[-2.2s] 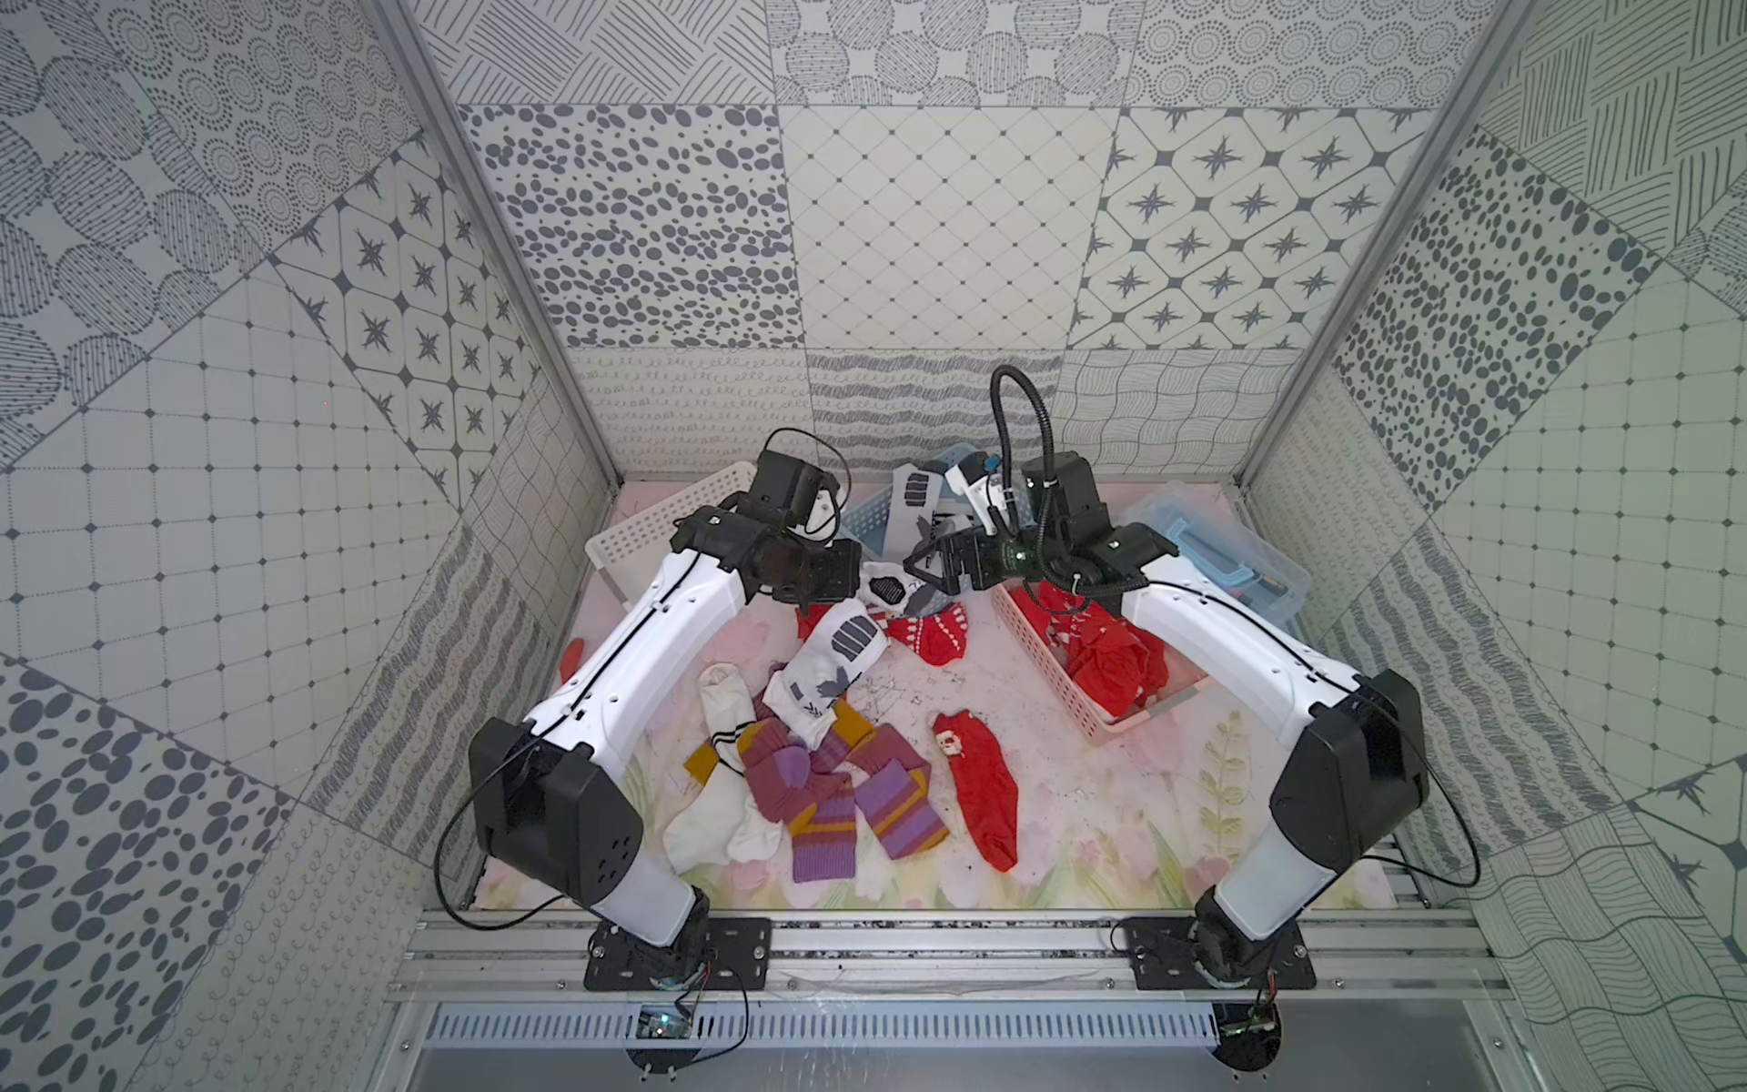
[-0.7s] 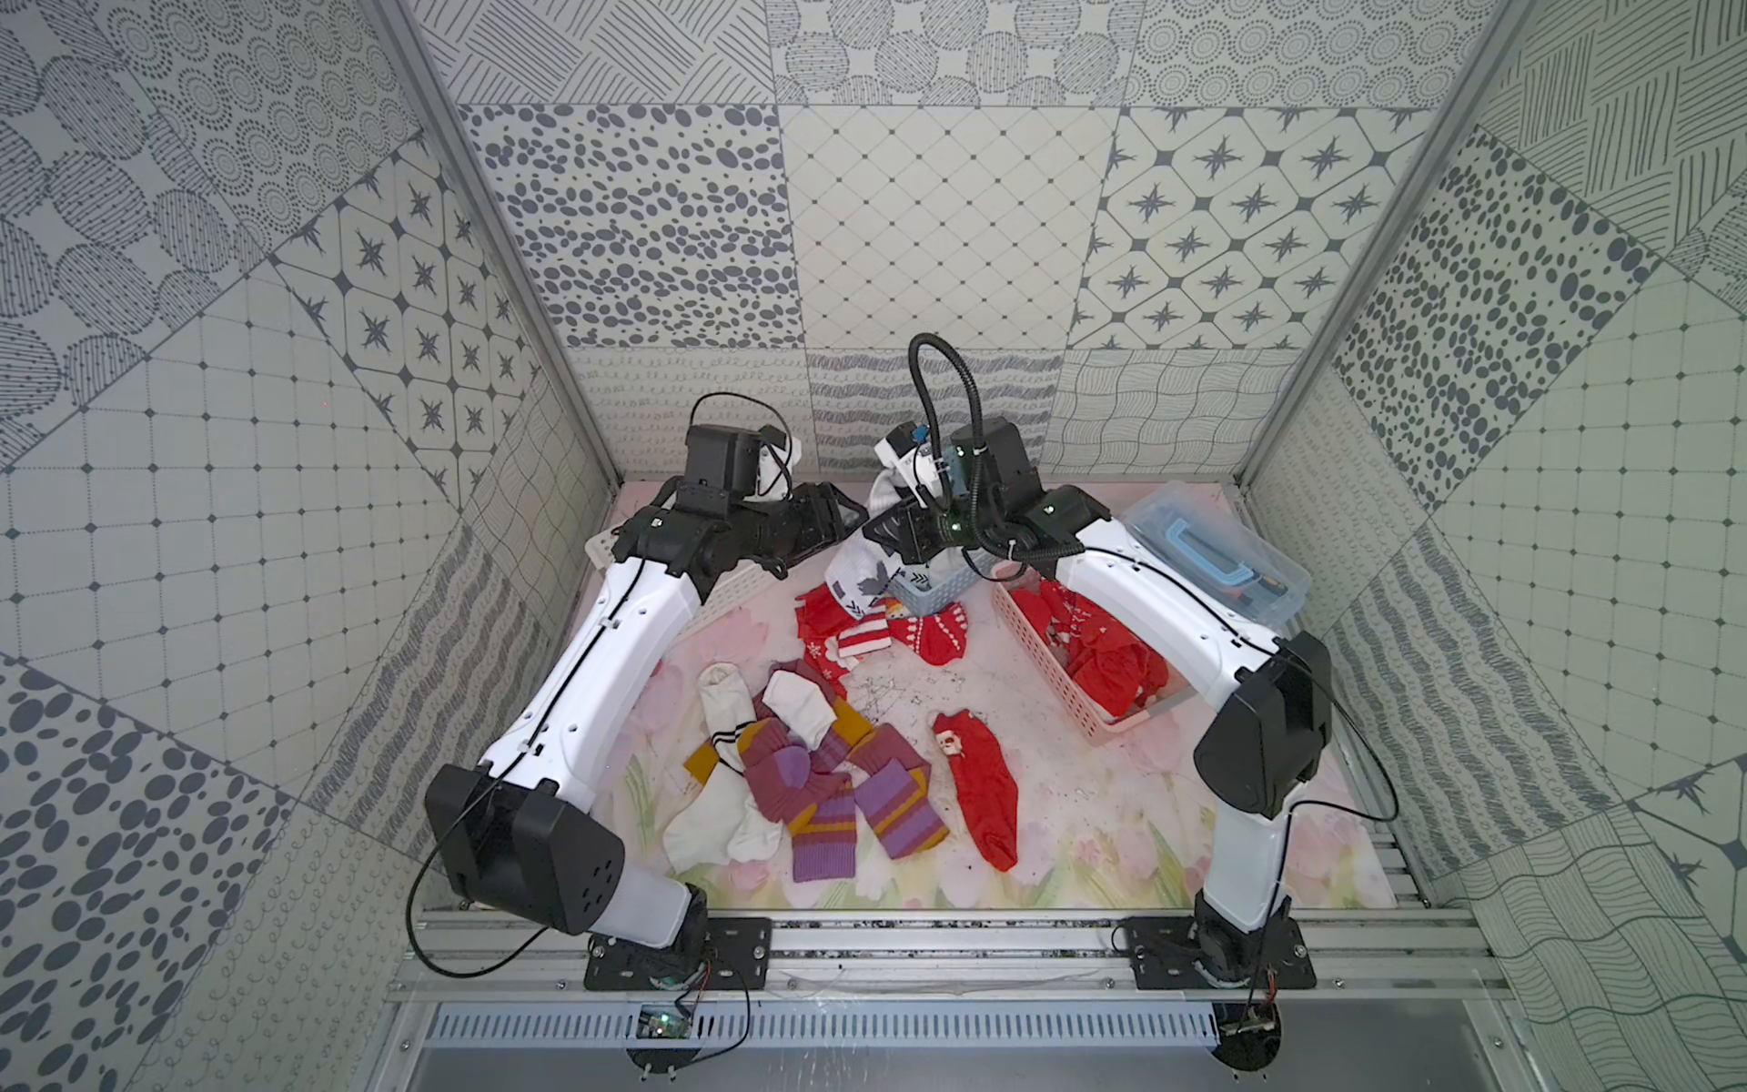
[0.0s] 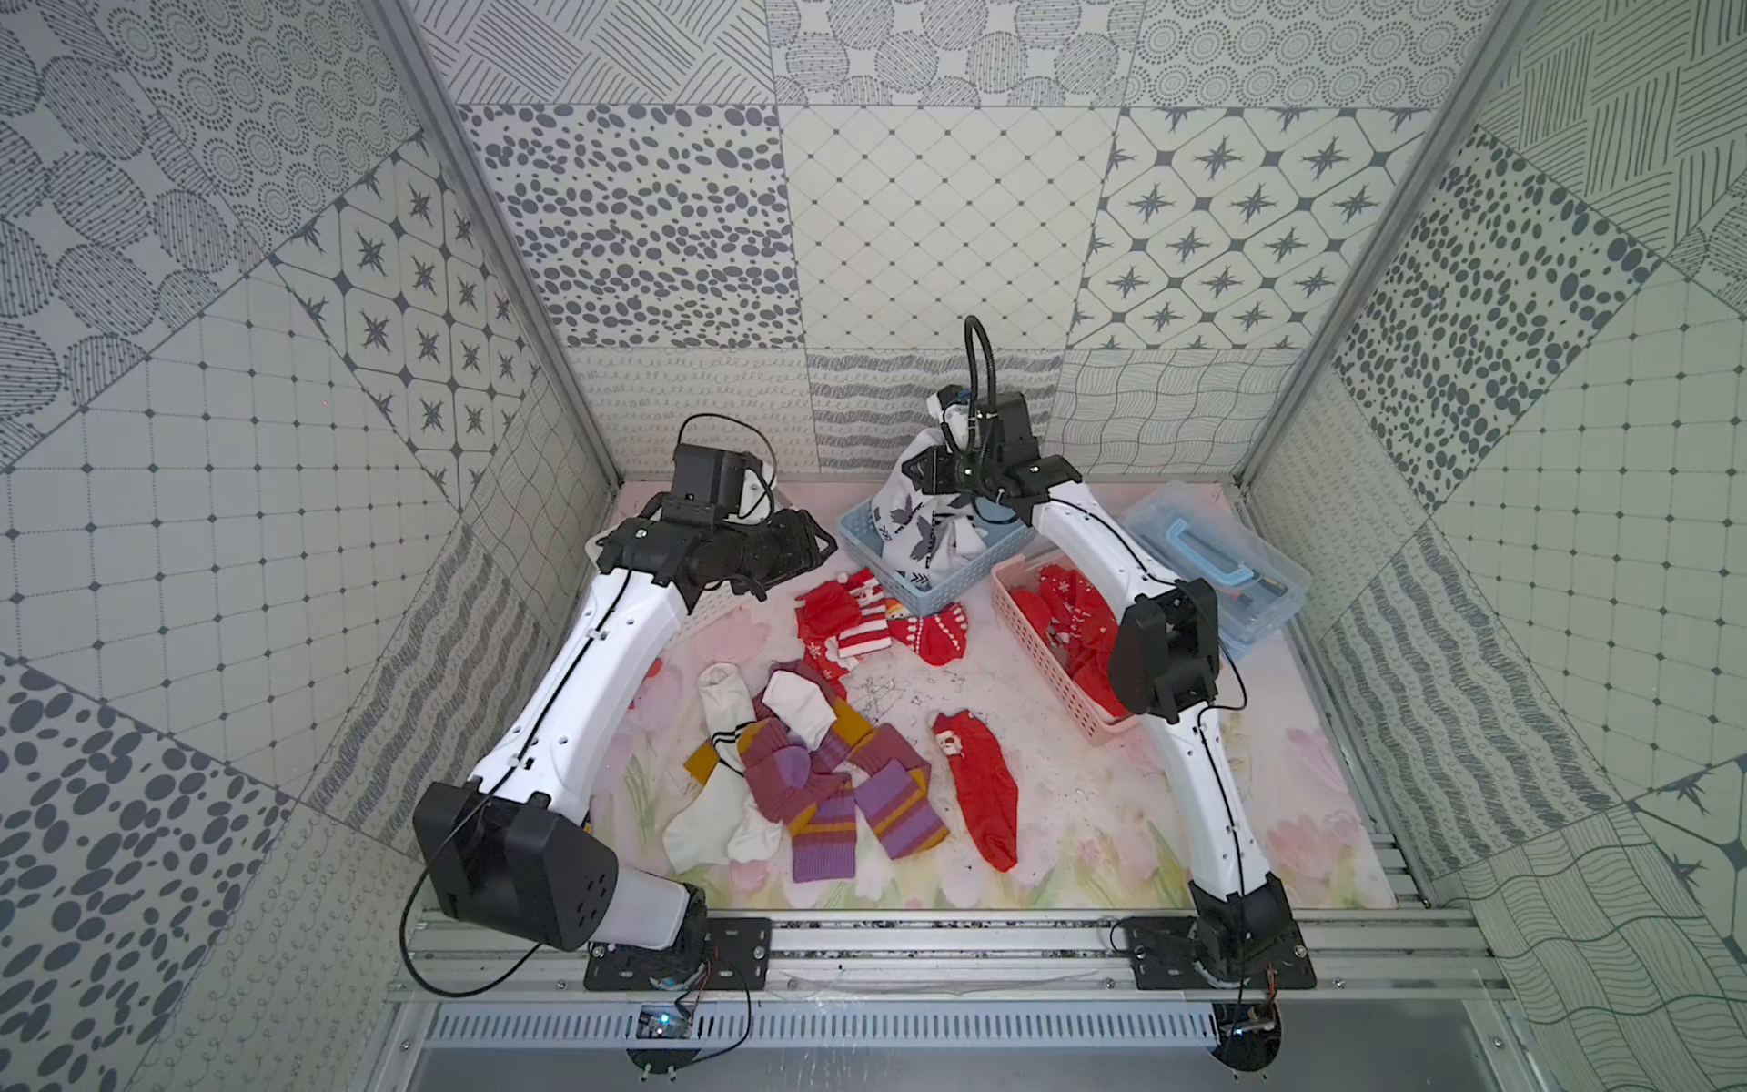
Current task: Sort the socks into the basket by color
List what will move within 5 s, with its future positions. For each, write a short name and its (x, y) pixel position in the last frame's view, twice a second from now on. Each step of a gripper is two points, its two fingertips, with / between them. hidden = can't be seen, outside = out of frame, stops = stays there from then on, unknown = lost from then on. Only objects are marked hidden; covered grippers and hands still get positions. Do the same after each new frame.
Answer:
white sock with grey patches: (912, 502) (922, 536) stops
short white sock: (800, 704) (800, 704) (800, 704) (800, 704) (800, 704) (801, 706) (809, 716) (813, 702) (836, 645) (862, 607) (883, 575)
robot's left gripper: (800, 561)/(835, 545) (807, 556)/(841, 540) (808, 562)/(843, 547) (803, 582)/(840, 567) (788, 640)/(828, 627) (793, 696)/(835, 690) (810, 711)/(812, 711) (809, 682)/(810, 682) (828, 629)/(829, 629) (858, 587)/(859, 587) (869, 571)/(870, 571)
robot's right gripper: (905, 465)/(907, 465) (930, 503)/(932, 504) (928, 514)/(941, 516) (907, 503)/(955, 508) (908, 499)/(961, 500) (905, 546)/(959, 543) (914, 556)/(967, 552) (909, 553)/(961, 550) (889, 569)/(933, 567) (868, 581)/(888, 583) (871, 574)/(871, 574)

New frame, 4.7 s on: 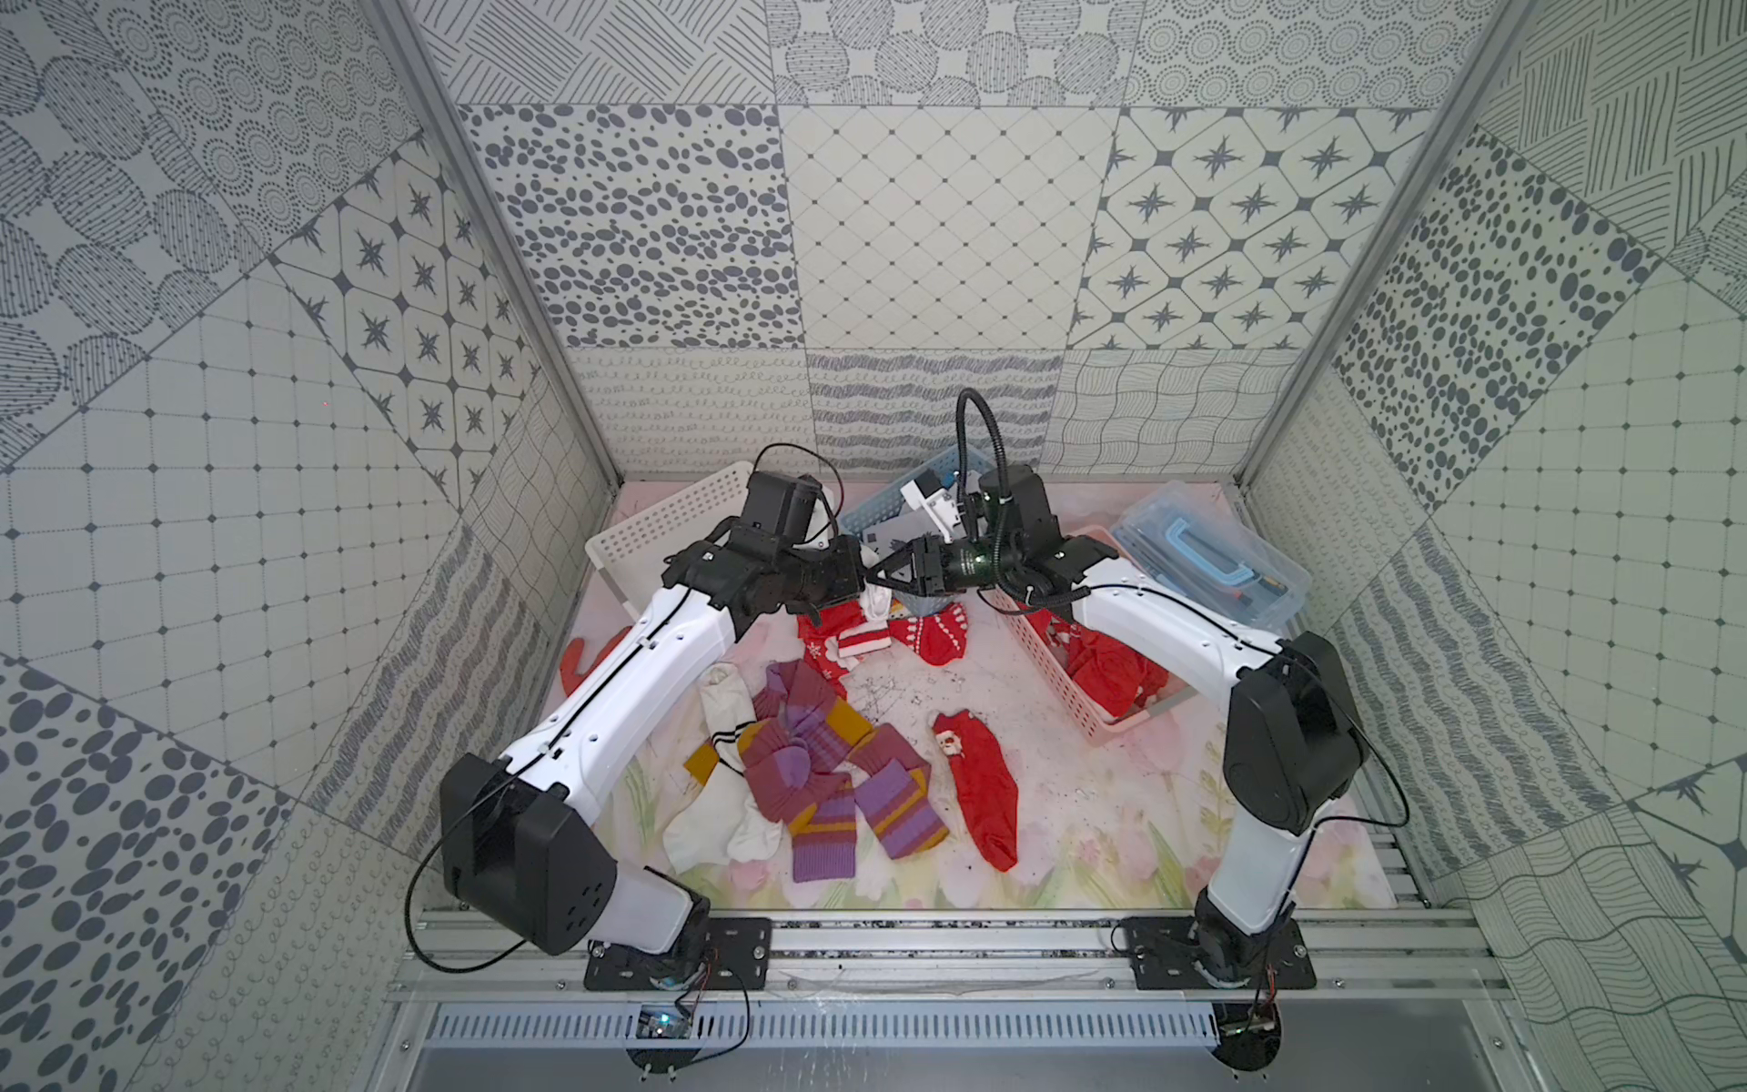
short white sock: (873, 590) (891, 562) (909, 535) (921, 516) (915, 531) (912, 542) (912, 544) (912, 546) (912, 546) (912, 546) hidden
white sock with black stripes: (726, 710) (726, 710) (726, 710) (726, 710) (726, 710) (728, 710) (732, 710) (737, 700) (742, 677) (781, 636) (815, 616)
robot's left gripper: (868, 576)/(868, 575) (853, 573)/(878, 564) (818, 603)/(855, 589) (764, 676)/(805, 660) (723, 698)/(764, 682) (705, 705)/(750, 690) (712, 707)/(751, 697) (732, 690)/(735, 690) (740, 640)/(742, 640) (778, 591)/(780, 590) (814, 556)/(815, 555)
robot's right gripper: (866, 578)/(878, 579) (880, 560)/(881, 560) (911, 493)/(912, 493) (912, 515)/(914, 515) (912, 539)/(928, 539) (900, 531)/(945, 532) (903, 493)/(949, 492) (887, 507)/(933, 504) (864, 542)/(907, 538) (830, 584)/(862, 578) (806, 602)/(822, 595)

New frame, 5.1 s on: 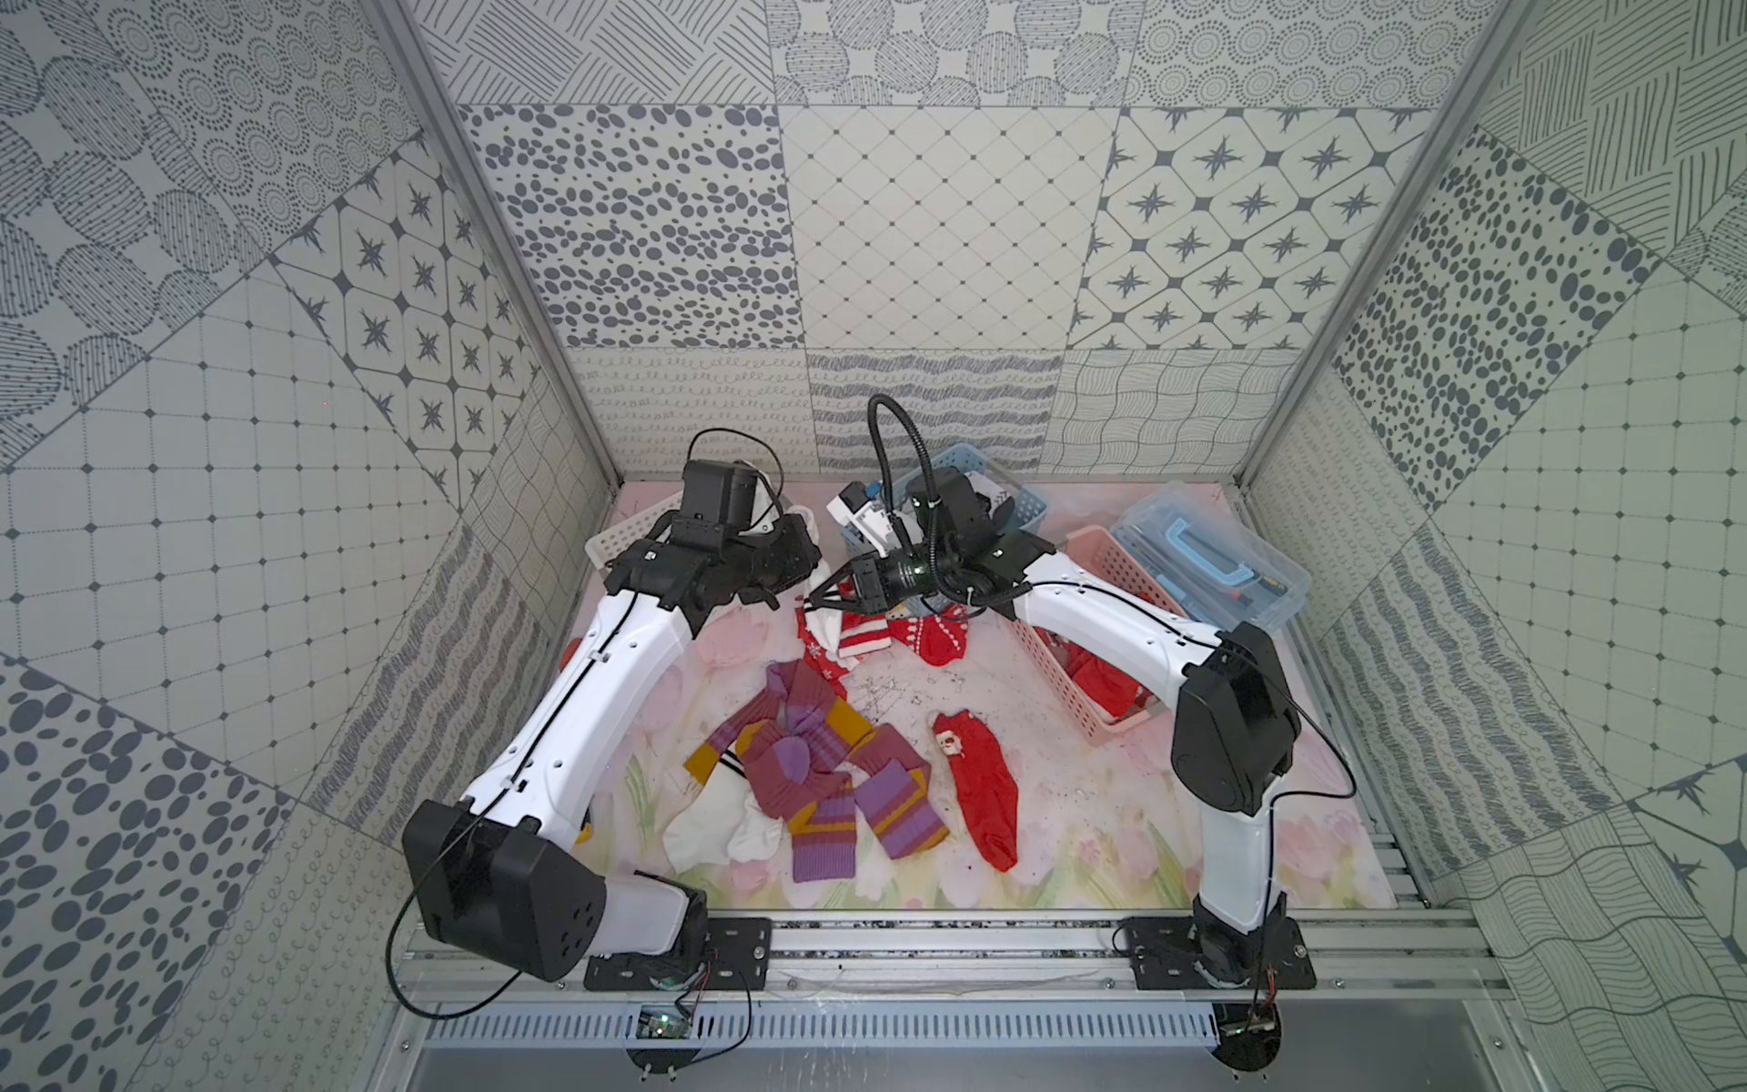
white sock with black stripes: (822, 612) (854, 581) (904, 530) (911, 539) (918, 547) stops
white sock with black stripes: (756, 824) (756, 824) (756, 824) (756, 824) (756, 824) (756, 824) (756, 824) (764, 814) (781, 781) (810, 720) (838, 659)
robot's left gripper: (817, 554)/(818, 553) (800, 569)/(840, 545) (776, 616)/(820, 593) (752, 692)/(798, 671) (735, 731)/(781, 711) (717, 772)/(759, 752) (716, 823)/(757, 800) (750, 820)/(787, 804) (788, 775)/(790, 774) (812, 685)/(814, 684) (845, 622)/(846, 622)
robot's right gripper: (812, 598)/(818, 595) (846, 567)/(848, 566) (892, 490)/(893, 490) (913, 529)/(915, 529) (895, 534)/(939, 532) (900, 497)/(949, 494) (898, 524)/(947, 520) (902, 524)/(951, 519) (891, 532)/(939, 527) (886, 551)/(930, 549) (867, 593)/(896, 594)

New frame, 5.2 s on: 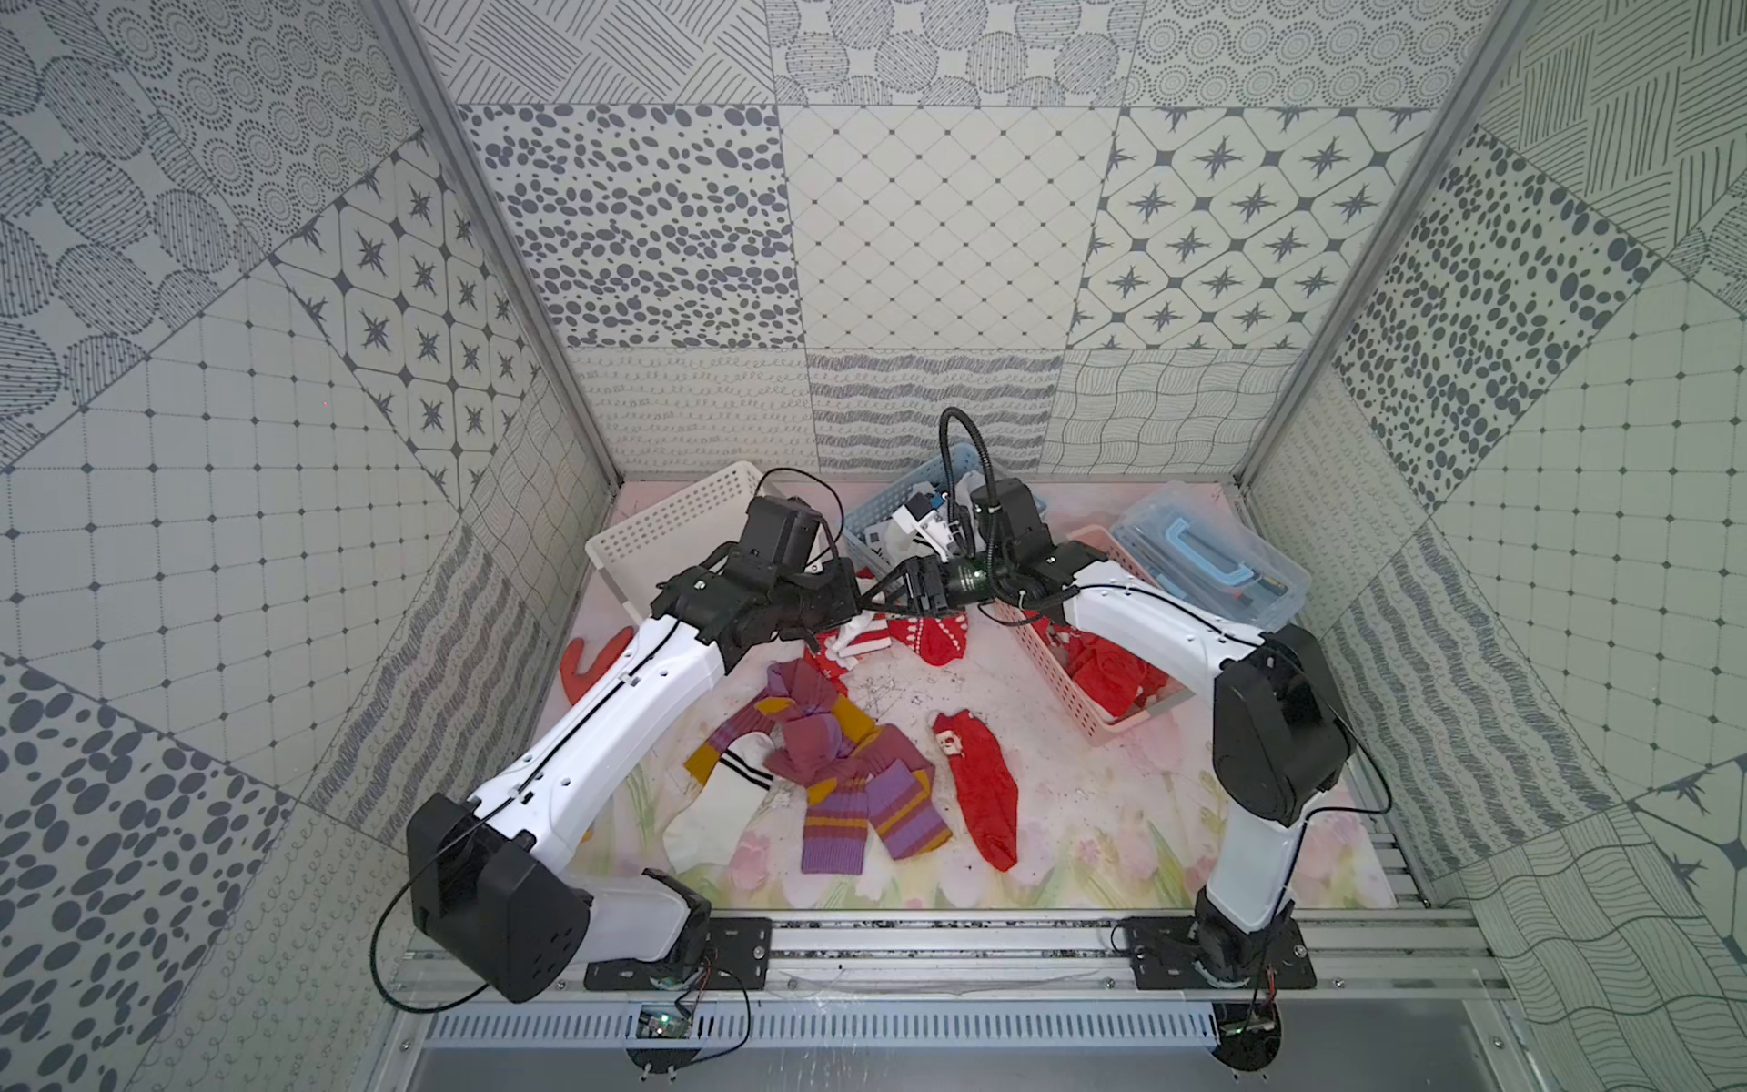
white sock with black stripes: (852, 631) (871, 584) (873, 576) (920, 513) (946, 517) (950, 527) stops
white sock with black stripes: (721, 800) (721, 800) (721, 800) (721, 800) (721, 800) (721, 800) (721, 800) (721, 800) (721, 801) (728, 787) (747, 739)
robot's left gripper: (856, 597)/(857, 596) (867, 568)/(869, 568) (846, 571)/(879, 556) (803, 609)/(843, 588) (761, 708)/(801, 684) (738, 749)/(778, 724) (729, 775)/(771, 752) (729, 777)/(771, 754) (739, 763)/(763, 749) (749, 740)/(751, 740) (748, 685)/(749, 684)
robot's right gripper: (863, 602)/(884, 605) (865, 588)/(865, 588) (875, 576)/(876, 576) (931, 477)/(932, 478) (955, 507)/(957, 507) (961, 526)/(974, 527) (946, 499)/(997, 503) (937, 478)/(989, 480) (928, 485)/(979, 487) (923, 490)/(974, 491) (905, 511)/(949, 514)

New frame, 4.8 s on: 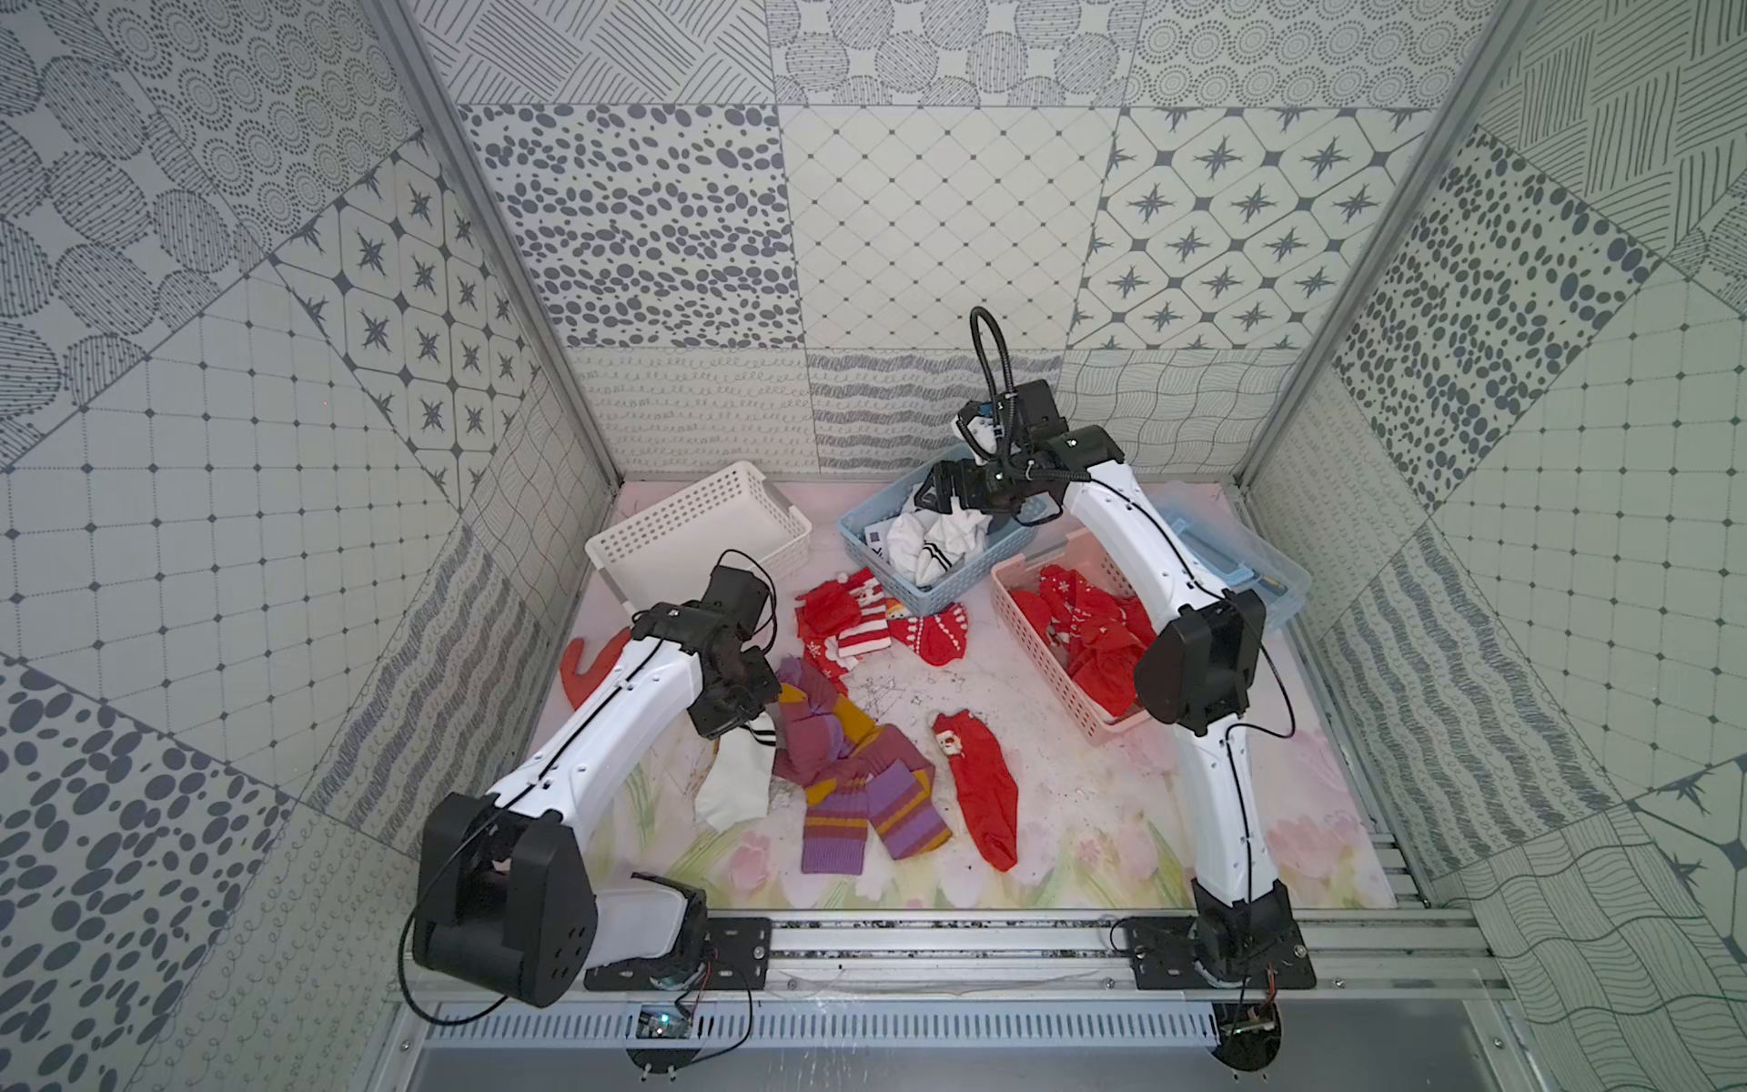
white sock with black stripes: (737, 770) (759, 704) (785, 674) (805, 648) (812, 643) (829, 630) (875, 525) (902, 512) (911, 537) stops
purple and mustard sock: (767, 707) (789, 682) (803, 679) (813, 677) stops
robot's left gripper: (747, 713)/(749, 713) (756, 665)/(757, 664) (787, 620)/(788, 619) (801, 601)/(802, 600) (809, 597)/(810, 596) (794, 610)/(822, 583) (780, 613)/(811, 587) (796, 625)/(830, 605) (806, 630)/(842, 612) (816, 637)/(853, 622) (832, 636)/(871, 623)
robot's right gripper: (915, 500)/(963, 502) (889, 525)/(928, 528) (852, 600)/(870, 595) (819, 637)/(830, 629) (816, 620)/(817, 620) (831, 620)/(832, 619) (883, 493)/(884, 493) (910, 472)/(910, 472) (925, 521)/(926, 521) (923, 527)/(939, 531) (911, 513)/(962, 516)

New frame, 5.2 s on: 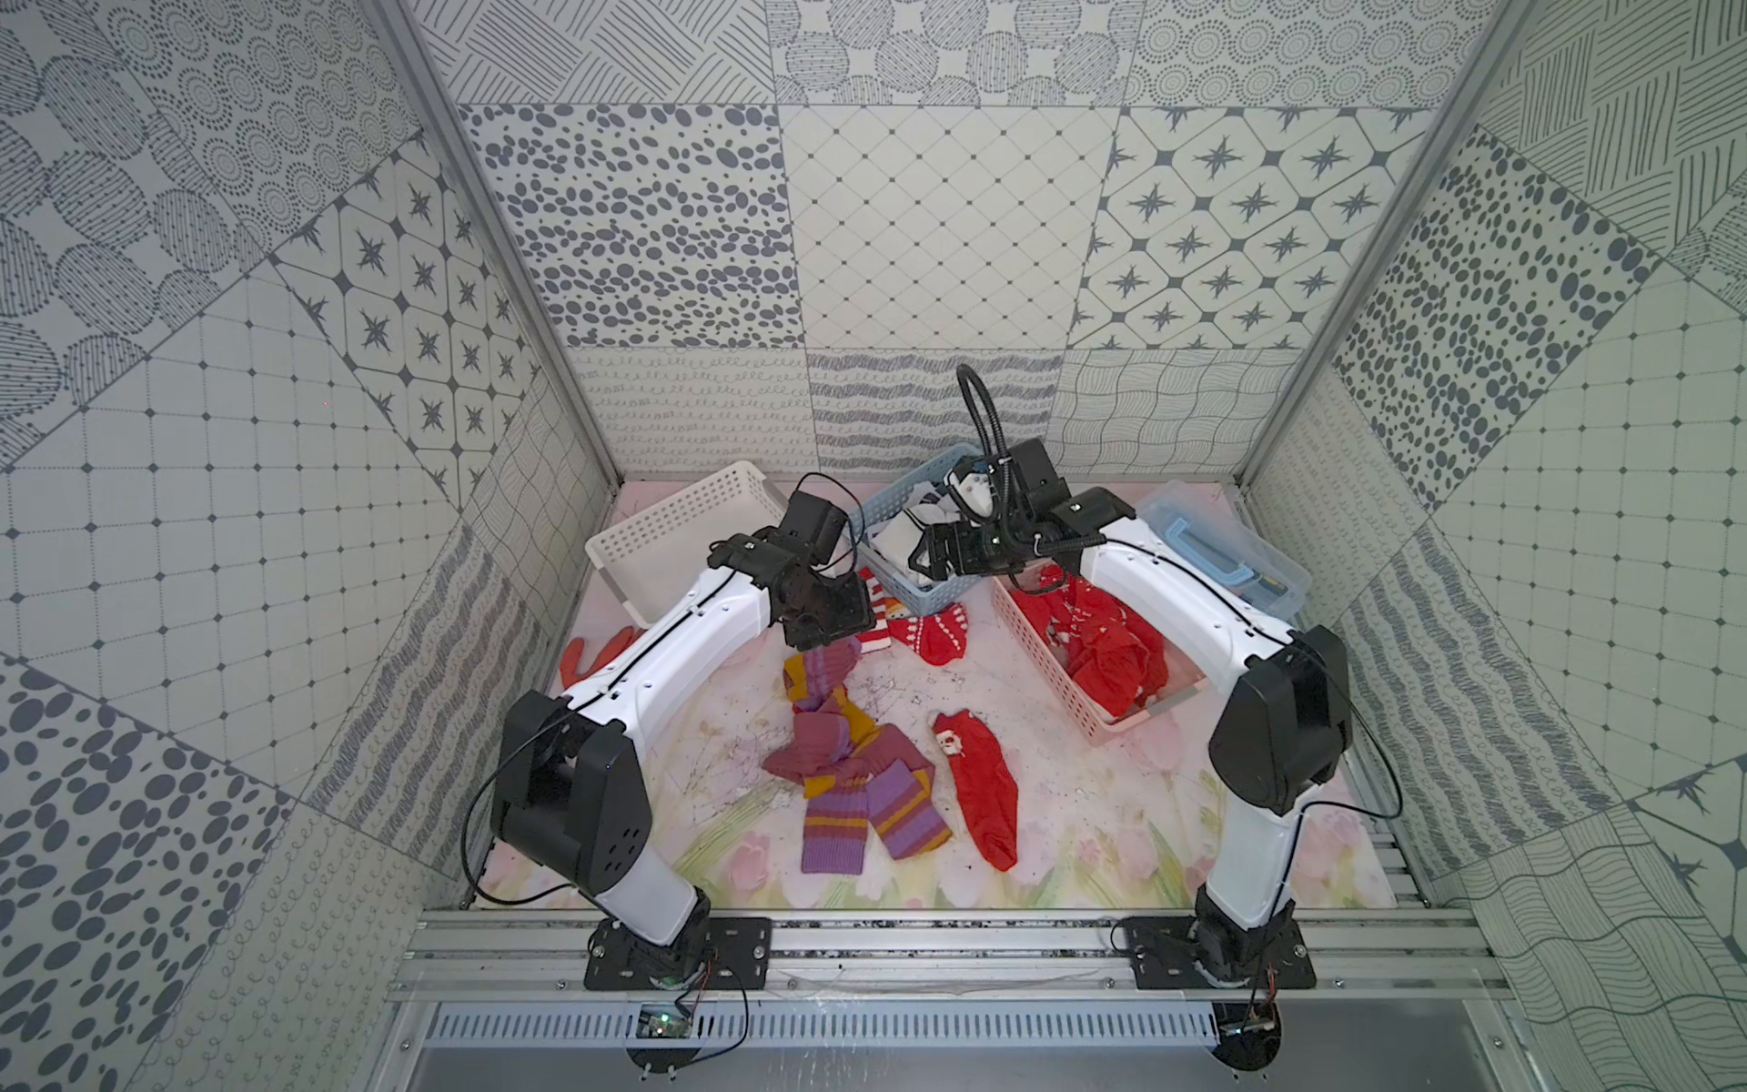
long red Christmas sock: (980, 786) (980, 786) (980, 786) (985, 781) (994, 728) (1013, 658) (1065, 603) (1091, 630) stops
robot's left gripper: (836, 634)/(875, 622) (840, 631)/(878, 619) (838, 637)/(875, 624) (838, 638)/(875, 625) (836, 636)/(874, 623) (835, 637)/(872, 624) (841, 618)/(880, 608) (875, 608)/(915, 601) (900, 627)/(939, 624) (926, 647)/(966, 647) (930, 645)/(966, 648)
robot's right gripper: (910, 565)/(963, 561) (929, 743)/(984, 724) (950, 767)/(994, 751) (973, 765)/(976, 764) (970, 739)/(972, 738) (1015, 634)/(1018, 634) (1075, 579)/(1078, 579) (1089, 604)/(1091, 604) (1072, 617)/(1099, 622) (1060, 578)/(1119, 592) (1052, 575)/(1108, 590)

